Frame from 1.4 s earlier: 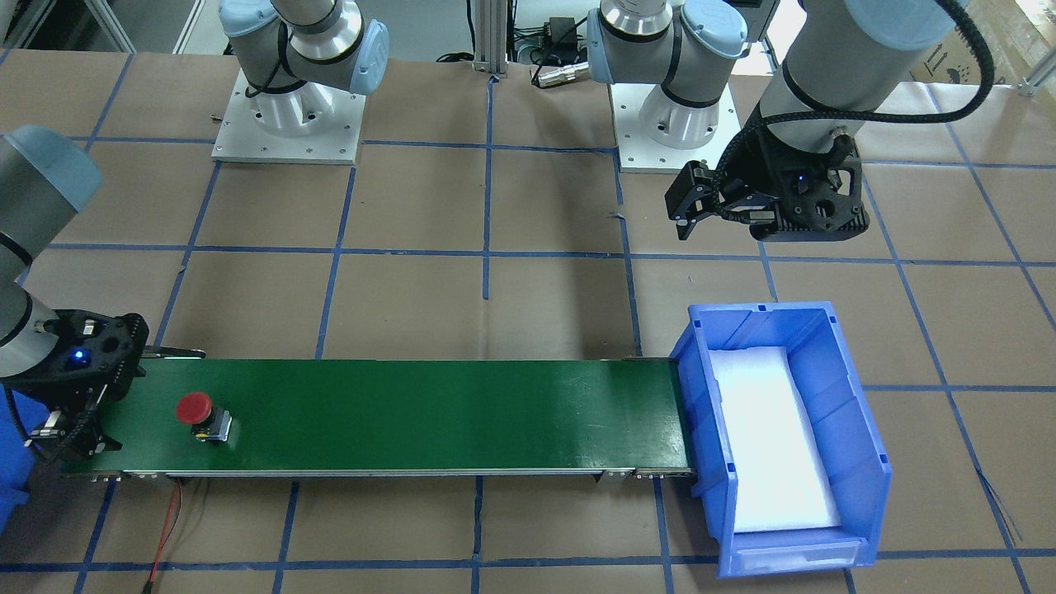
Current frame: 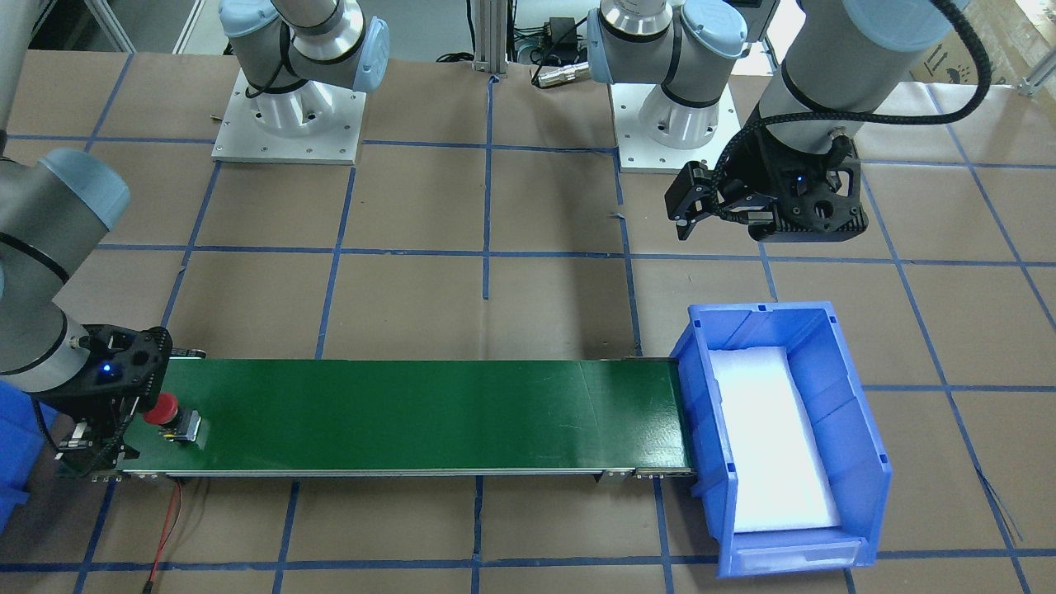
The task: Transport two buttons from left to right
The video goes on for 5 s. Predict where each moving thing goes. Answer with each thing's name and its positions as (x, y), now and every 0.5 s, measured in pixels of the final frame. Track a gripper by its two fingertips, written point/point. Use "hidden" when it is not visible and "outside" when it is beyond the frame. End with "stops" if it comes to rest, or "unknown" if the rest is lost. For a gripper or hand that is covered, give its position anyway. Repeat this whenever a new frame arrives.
red push button: (172, 417) (163, 419) (151, 421) (135, 423) (119, 424) hidden hidden hidden hidden hidden hidden
robot's right gripper: (126, 390)/(103, 459) (125, 388)/(101, 457) (125, 388)/(101, 457) (119, 394)/(99, 458) (95, 415)/(84, 447) outside outside outside outside outside outside

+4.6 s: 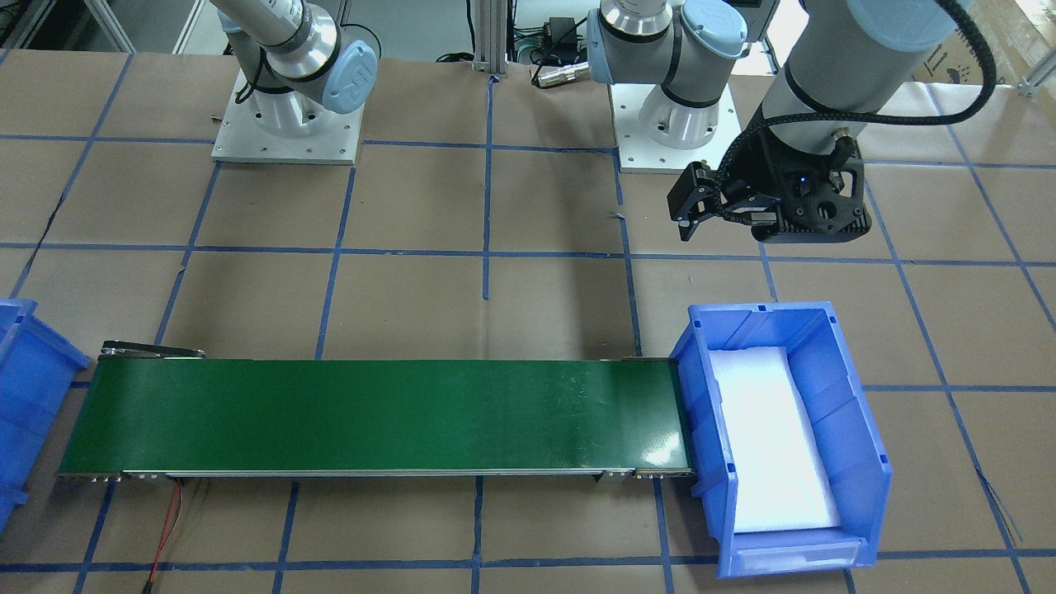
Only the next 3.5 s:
robot's right gripper: outside outside (215, 230)/(123, 273) (298, 226)/(204, 240) (303, 233)/(210, 245) (300, 238)/(209, 251) (294, 245)/(204, 256) (294, 248)/(206, 261)

